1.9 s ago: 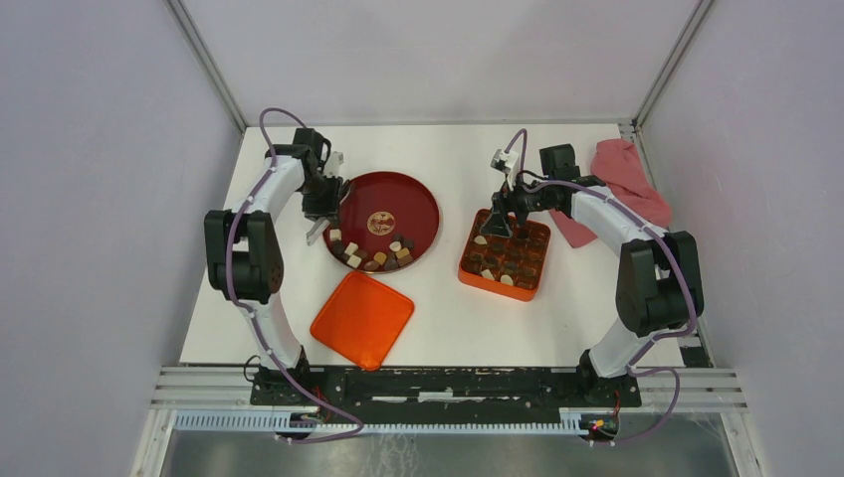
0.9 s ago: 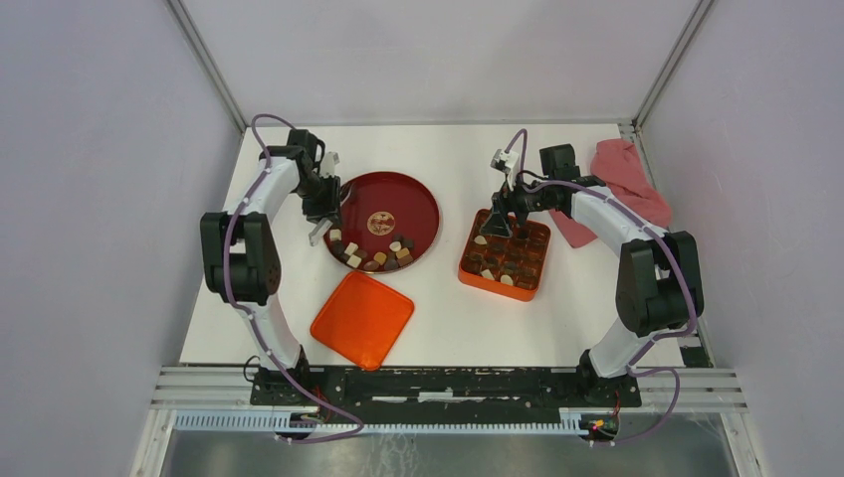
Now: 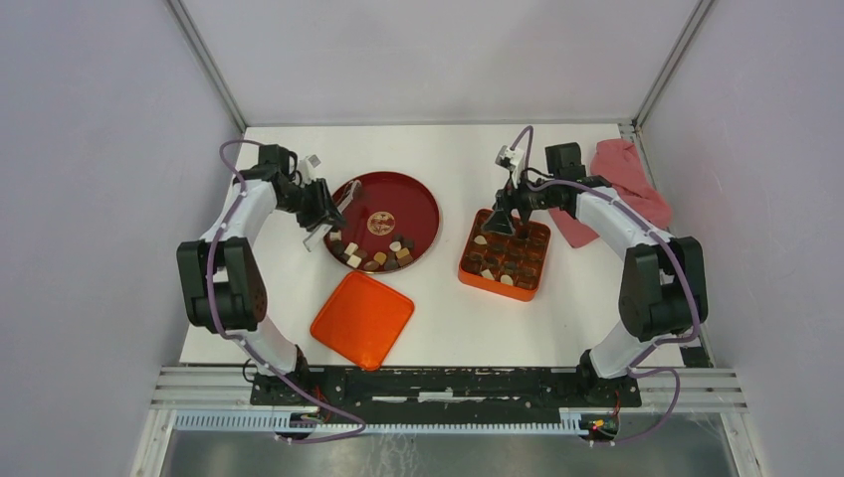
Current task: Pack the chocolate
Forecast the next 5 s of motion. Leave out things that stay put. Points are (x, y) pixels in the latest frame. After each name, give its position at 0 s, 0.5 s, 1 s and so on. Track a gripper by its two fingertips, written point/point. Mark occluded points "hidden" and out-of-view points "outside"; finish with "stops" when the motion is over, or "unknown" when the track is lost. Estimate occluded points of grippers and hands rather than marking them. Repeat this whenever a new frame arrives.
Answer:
metal tongs with white handle: (332, 215) (341, 221) (344, 223) (346, 224) (346, 224) (346, 223) (346, 223) (346, 224) (351, 226) (357, 228) (369, 229)
orange chocolate box: (504, 254) (504, 254) (504, 254) (504, 254) (506, 253) (515, 249) (504, 233) (502, 246) stops
robot's left gripper: (340, 228)/(347, 225) (347, 236)/(354, 232) (353, 238)/(358, 234) (352, 238)/(358, 234) (352, 237)/(358, 233) (353, 237)/(358, 233) (353, 237)/(358, 233) (353, 238)/(358, 235) (356, 240)/(361, 237) (366, 242)/(371, 239) (376, 243)/(381, 241)
robot's right gripper: (483, 227)/(493, 208) (498, 210)/(509, 190) (509, 217)/(514, 193) (501, 222)/(504, 202) (503, 220)/(503, 212) (505, 208)/(505, 208) (501, 189)/(501, 189) (504, 209)/(504, 209) (514, 218)/(514, 218) (509, 217)/(513, 214) (516, 212)/(531, 199)

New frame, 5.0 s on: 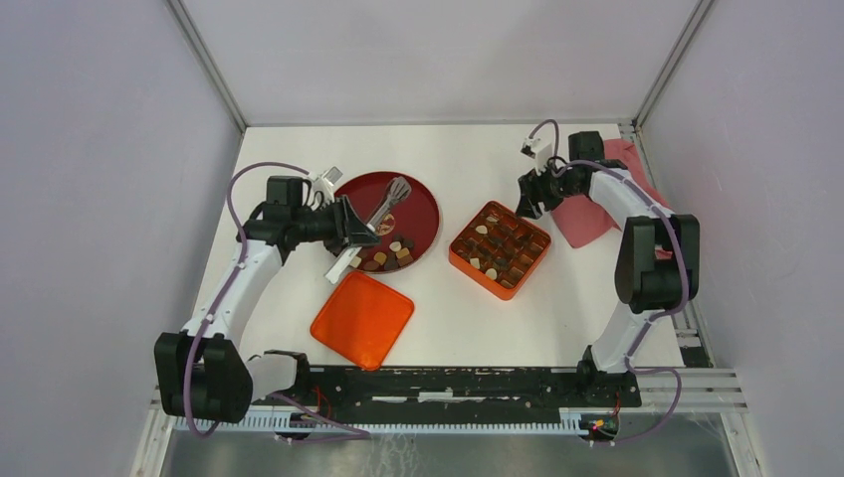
metal tongs with white handle: (369, 229) (388, 233) (411, 235) (441, 240) (469, 249) (495, 259) (501, 261) (504, 260) (504, 260) (436, 224) (376, 242)
robot's left gripper: (376, 243)/(381, 240) (396, 246)/(401, 244) (418, 250)/(424, 249) (444, 254)/(450, 254) (488, 269)/(495, 270) (499, 275)/(507, 277) (497, 275)/(505, 278) (499, 273)/(509, 277) (498, 272)/(508, 275) (442, 238)/(452, 240) (372, 253)/(383, 254)
robot's right gripper: (516, 213)/(531, 200) (524, 200)/(538, 184) (539, 192)/(553, 176) (555, 191)/(573, 179) (563, 198)/(583, 190) (563, 198)/(583, 190) (563, 200)/(582, 192) (563, 200)/(582, 192) (562, 201)/(582, 192) (556, 204)/(574, 194) (533, 213)/(548, 199)

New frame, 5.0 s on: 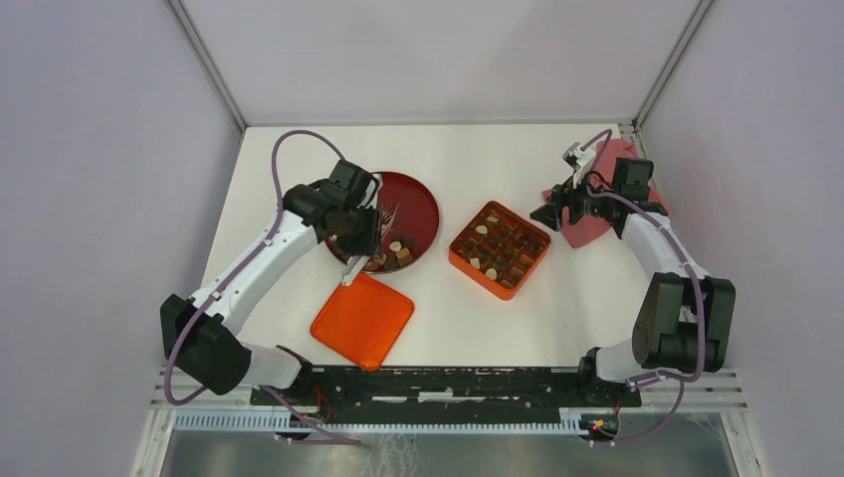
dark chocolate piece: (398, 238) (398, 238) (398, 238) (398, 238) (396, 237) (392, 228) (387, 219) (384, 217) (383, 215) (386, 214) (390, 209)
robot's right gripper: (532, 214)/(547, 199) (530, 216)/(545, 200) (530, 216)/(544, 200) (530, 216)/(544, 200) (530, 216)/(544, 200) (529, 216)/(544, 200) (529, 216)/(544, 200) (520, 223)/(534, 204) (504, 216)/(517, 196) (507, 227)/(515, 215) (509, 220)/(509, 220)

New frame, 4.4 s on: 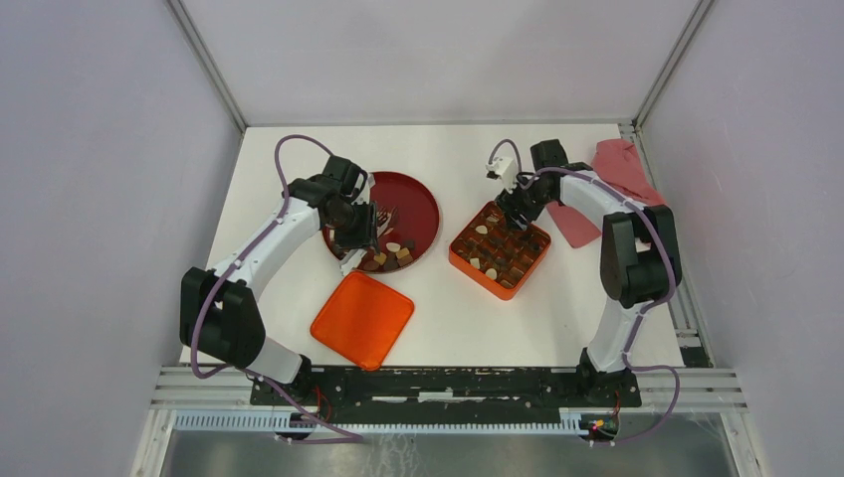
metal tongs with white handle: (368, 241) (370, 239) (373, 236) (376, 234) (377, 232) (377, 231) (380, 228) (384, 220) (414, 230) (451, 248) (461, 255)
orange chocolate box: (500, 250) (498, 240) (496, 230) (494, 223) (492, 222) (493, 225) (493, 226) (492, 228) (490, 231) stops
dark chocolate piece: (385, 215) (390, 210) (394, 205) (398, 200) (401, 197) (402, 195) (405, 193) (412, 180) (450, 192) (496, 215) (504, 225)
robot's left gripper: (367, 253)/(379, 252) (369, 252)/(381, 251) (373, 250)/(384, 249) (376, 246)/(387, 244) (377, 244)/(388, 243) (378, 244)/(389, 242) (381, 243)/(391, 241) (387, 234)/(397, 232) (406, 235)/(415, 233) (450, 263)/(459, 264) (462, 283)/(471, 285)
robot's right gripper: (507, 227)/(516, 212) (509, 220)/(509, 220) (510, 204)/(510, 204) (507, 188)/(507, 188) (506, 186)/(506, 186) (507, 190)/(507, 190) (507, 191)/(507, 191) (506, 193)/(506, 193) (505, 197)/(505, 197) stops

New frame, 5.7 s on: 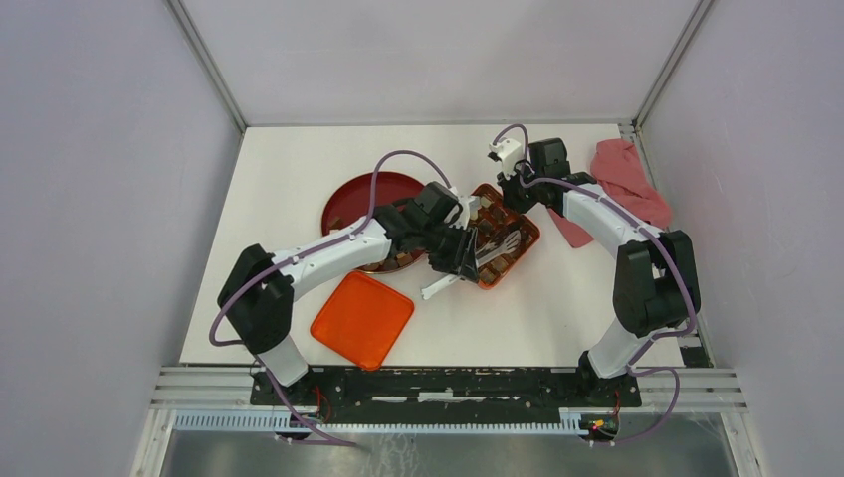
metal tongs with white handle: (472, 264) (475, 266) (476, 266) (473, 260) (429, 245) (393, 235) (371, 233) (349, 237) (328, 233) (320, 227) (315, 223)
orange chocolate box: (491, 236) (491, 236) (491, 237) (491, 237) (491, 245) (493, 253) (496, 259) stops
dark chocolate piece: (512, 238) (514, 240) (514, 240) (514, 240) (515, 249) (517, 260) (518, 267) stops
robot's left gripper: (468, 278)/(478, 280) (470, 278)/(481, 281) (471, 279)/(482, 282) (469, 272)/(480, 275) (430, 261)/(441, 264) (393, 245)/(405, 246) (371, 244)/(383, 244) (349, 250)/(361, 248) (322, 245)/(335, 245) (316, 244)/(330, 244) (312, 245)/(325, 245)
robot's right gripper: (504, 202)/(504, 202) (505, 203)/(505, 203) (505, 205)/(505, 205) (505, 205)/(505, 205) (504, 210)/(504, 210) (504, 217)/(504, 217) (504, 224)/(504, 224) (499, 221)/(506, 210) stops

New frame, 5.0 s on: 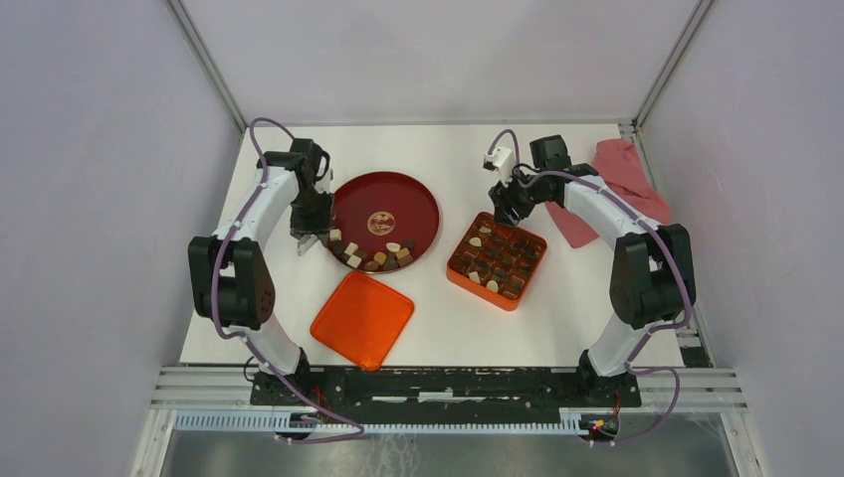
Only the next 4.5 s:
metal tongs with white handle: (315, 223) (316, 223) (324, 227) (331, 232) (338, 231) (346, 233) (354, 239) (374, 245) (425, 257) (458, 269)
robot's left gripper: (312, 245)/(325, 245) (315, 245)/(325, 245) (326, 243)/(336, 242) (338, 241)/(347, 239) (341, 241)/(348, 238) (353, 244)/(359, 241) (362, 253)/(366, 249) (378, 260)/(382, 257) (429, 274)/(433, 273) (463, 286)/(468, 286)
robot's right gripper: (495, 220)/(503, 206) (495, 219)/(503, 205) (497, 222)/(506, 209) (497, 221)/(506, 208) (496, 220)/(505, 207) (499, 222)/(507, 210) (505, 219)/(514, 207) (513, 219)/(523, 208) (522, 216)/(533, 206) (525, 214)/(536, 205)

